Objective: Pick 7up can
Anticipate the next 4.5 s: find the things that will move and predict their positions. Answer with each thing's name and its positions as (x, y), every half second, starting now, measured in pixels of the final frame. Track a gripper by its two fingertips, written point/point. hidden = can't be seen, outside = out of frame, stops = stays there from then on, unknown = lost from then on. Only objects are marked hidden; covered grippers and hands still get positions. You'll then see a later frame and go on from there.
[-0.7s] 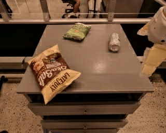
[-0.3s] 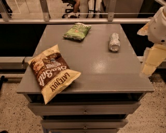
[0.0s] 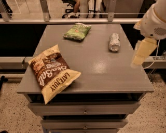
silver 7up can: (114, 42) (114, 42) (114, 42) (114, 42) (114, 42) (114, 42) (113, 40) (112, 37) (108, 33) (106, 30)
robot gripper: (134, 66)/(134, 27) (127, 57)/(131, 22) (117, 49)/(125, 22) (108, 45)/(121, 25) (106, 44)/(123, 31) (107, 44)/(122, 35) (108, 44)/(118, 35) (108, 42)/(114, 34) (106, 38)/(111, 30) (104, 36)/(109, 27)

